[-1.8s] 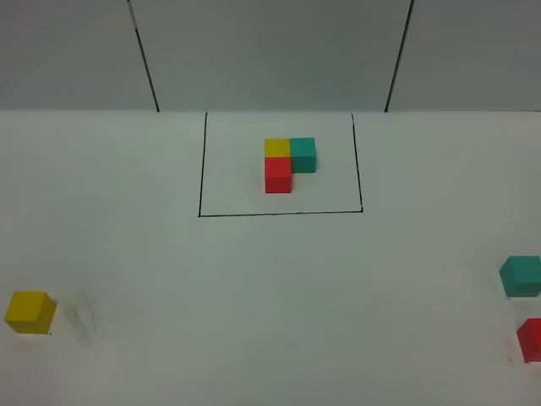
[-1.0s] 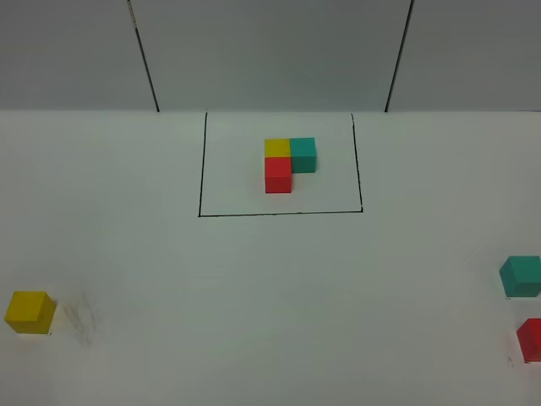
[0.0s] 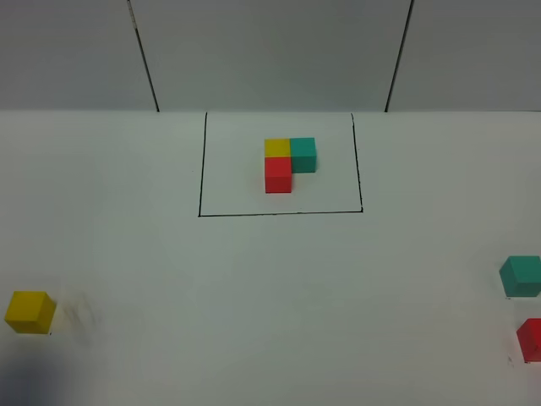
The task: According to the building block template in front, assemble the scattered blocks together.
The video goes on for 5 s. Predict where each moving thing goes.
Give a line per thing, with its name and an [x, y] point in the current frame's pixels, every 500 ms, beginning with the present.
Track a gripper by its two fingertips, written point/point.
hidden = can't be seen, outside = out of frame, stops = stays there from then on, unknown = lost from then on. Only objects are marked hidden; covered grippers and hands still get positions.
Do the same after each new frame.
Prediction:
yellow cube: [30, 312] [30, 312] [30, 312] [30, 312] [30, 312] [30, 312] [30, 312] [87, 296] [150, 277] [231, 250] [265, 268]
left gripper: outside outside outside [21, 291]/[0, 291] [41, 304]/[0, 304] [56, 315]/[1, 315] [49, 320]/[8, 318] [100, 304]/[71, 295] [157, 285]/[140, 269] [234, 266]/[226, 241] [264, 284]/[264, 258]

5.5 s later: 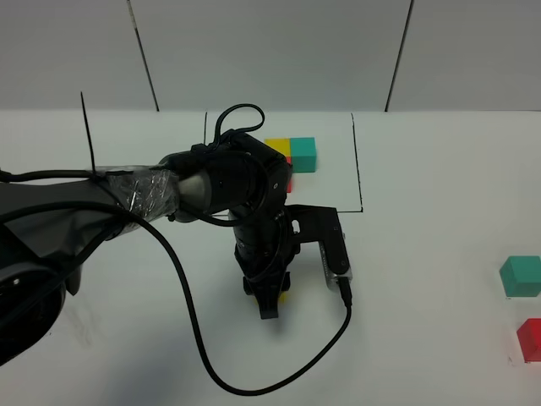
left gripper: [270, 298]/[270, 272] [276, 307]/[270, 269] [243, 284]/[228, 240] [149, 207]/[124, 177] [54, 129]/[21, 114] outside outside outside outside outside outside

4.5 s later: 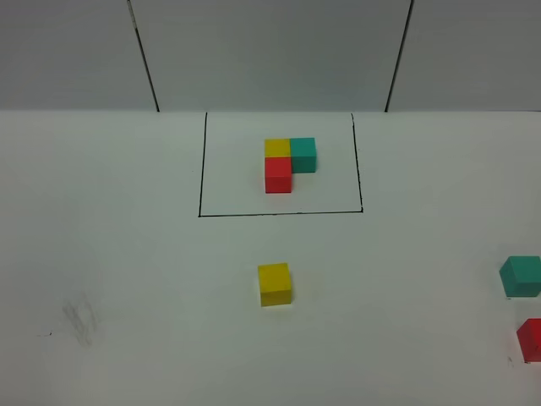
right gripper: outside outside outside outside outside outside [533, 255]/[539, 250] [517, 263]/[539, 258] [502, 271]/[539, 266] [495, 281]/[539, 275] [494, 289]/[539, 282]

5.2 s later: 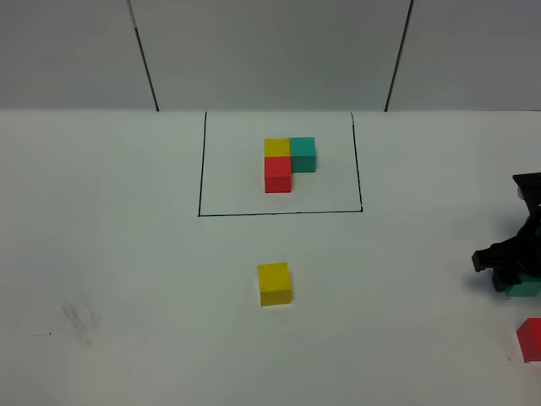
teal cube: [522, 276] [525, 260] [471, 255] [390, 256] [339, 259] [320, 267] [315, 271] [306, 275] [302, 276] stops
right gripper: [500, 289]/[538, 281] [508, 273]/[539, 258] [467, 272]/[482, 248] [396, 275]/[396, 246] [347, 275]/[342, 248] [330, 282]/[323, 255] [323, 287]/[317, 260] [314, 290]/[309, 263] [309, 292]/[304, 265] [306, 293]/[302, 266] [305, 295]/[301, 267]

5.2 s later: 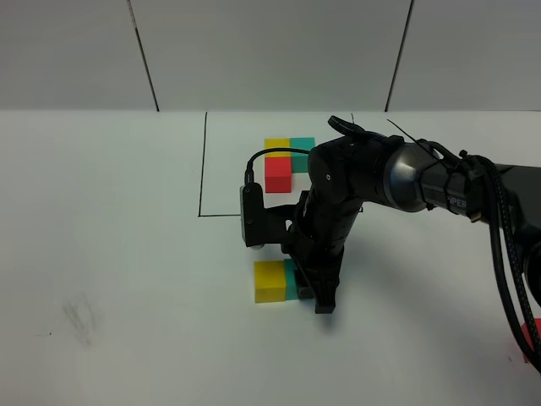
red cube: [536, 340] [536, 340] [536, 340] [536, 340] [536, 340] [536, 340] [536, 340] [536, 340] [535, 340] [527, 338] [516, 334]
right gripper: [304, 295]/[301, 267] [303, 295]/[301, 267] [307, 299]/[305, 260] [340, 256]/[347, 228] [423, 258]/[432, 247] [525, 303]/[529, 302] [525, 320]/[539, 320] [511, 343]/[539, 342] [509, 349]/[539, 347] [512, 347]/[539, 344] [499, 343]/[537, 340]

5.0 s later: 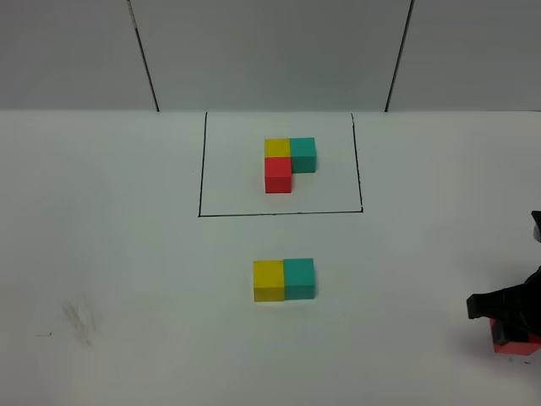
red cube: [515, 333] [468, 337] [371, 344] [284, 363] [256, 337] [258, 318] [261, 327] [262, 322] [263, 315] [265, 312] [268, 310]
right gripper: [498, 343]/[537, 340] [448, 355]/[492, 353] [350, 357]/[393, 357] [262, 371]/[306, 372] [235, 346]/[277, 344] [237, 328]/[278, 326] [240, 336]/[281, 334] [241, 330]/[281, 329] [243, 323]/[282, 321] [246, 320]/[286, 319] [249, 319]/[288, 317]

